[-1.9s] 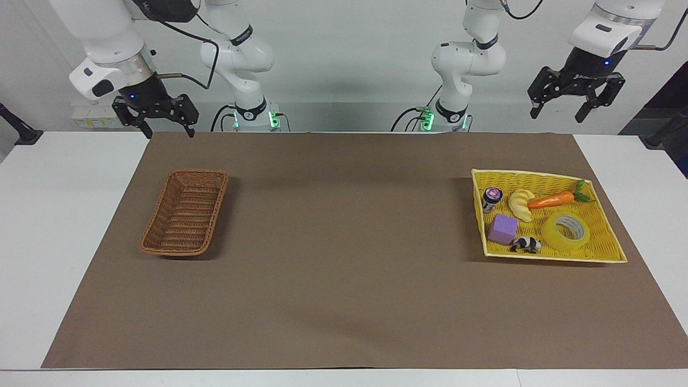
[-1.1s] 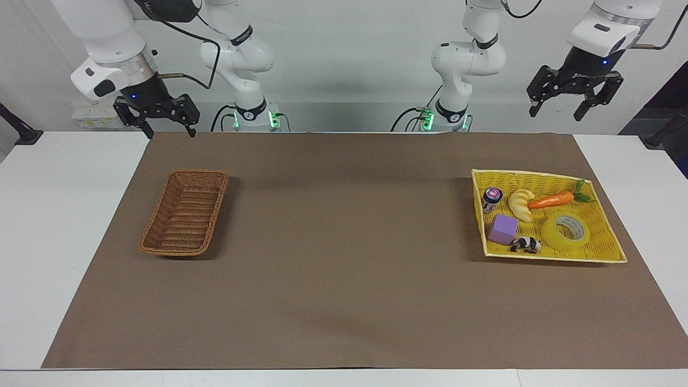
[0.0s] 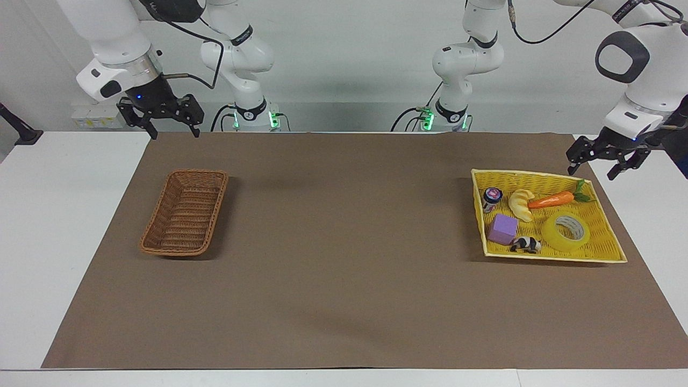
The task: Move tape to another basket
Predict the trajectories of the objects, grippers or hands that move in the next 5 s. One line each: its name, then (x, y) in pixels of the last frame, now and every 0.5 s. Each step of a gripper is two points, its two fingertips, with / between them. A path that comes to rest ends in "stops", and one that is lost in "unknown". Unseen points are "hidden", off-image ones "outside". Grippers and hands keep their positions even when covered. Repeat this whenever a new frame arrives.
yellow tape roll: (565, 231) (565, 231) (565, 231) (565, 231) (564, 232) (564, 235) (515, 226) (465, 222) (396, 212) (378, 206) (366, 200)
robot's left gripper: (572, 173)/(609, 177) (585, 195)/(617, 200) (579, 211)/(609, 215) (572, 229)/(601, 232) (569, 235)/(587, 237) (579, 237)/(586, 237) (538, 227)/(545, 228) (461, 226)/(469, 227) (408, 216)/(415, 217) (380, 206)/(387, 207) (369, 200)/(376, 200)
robot's right gripper: (157, 136)/(196, 134) (157, 136)/(196, 134) (170, 137)/(209, 134) (181, 145)/(219, 141) (194, 144)/(230, 138) (232, 149)/(262, 135) (272, 155)/(293, 136) (315, 172)/(331, 150) (340, 190)/(356, 169) (344, 201)/(360, 181) (348, 206)/(365, 188)

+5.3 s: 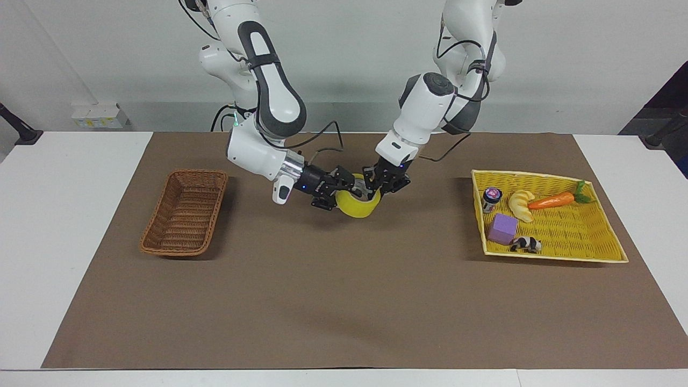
yellow tape roll: (358, 197) (356, 197) (349, 199) (323, 206) (286, 208) (258, 213) (192, 213) (174, 205) (177, 207) (183, 205) (186, 205)
robot's left gripper: (369, 199)/(376, 200) (367, 198)/(378, 200) (364, 195)/(393, 200) (411, 194)/(442, 199) (499, 184)/(537, 188) (543, 159)/(585, 164) (545, 139)/(587, 144) (543, 122)/(585, 128) stops
robot's right gripper: (353, 205)/(361, 196) (356, 201)/(357, 201) (352, 202)/(352, 202) (325, 211)/(325, 211) (277, 214)/(277, 214) (236, 221)/(236, 221) (183, 221)/(183, 221) (171, 208)/(171, 208) (168, 214)/(182, 210) (155, 212)/(186, 204) (154, 208)/(187, 200)

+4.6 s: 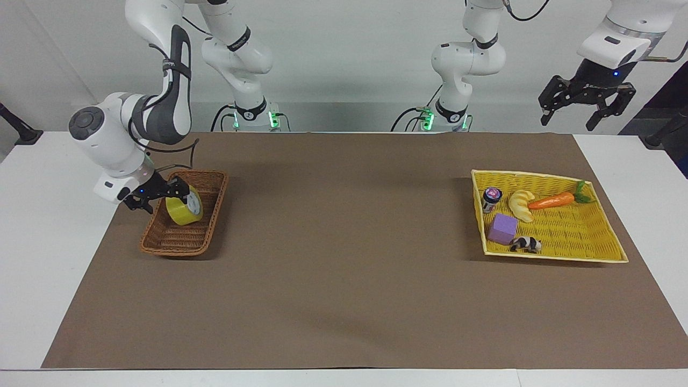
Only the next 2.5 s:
robot's right gripper: (153, 212)/(185, 203) (156, 204)/(190, 197) (182, 187)/(217, 187) (169, 177)/(205, 178) (163, 161)/(200, 162) (161, 160)/(200, 161)

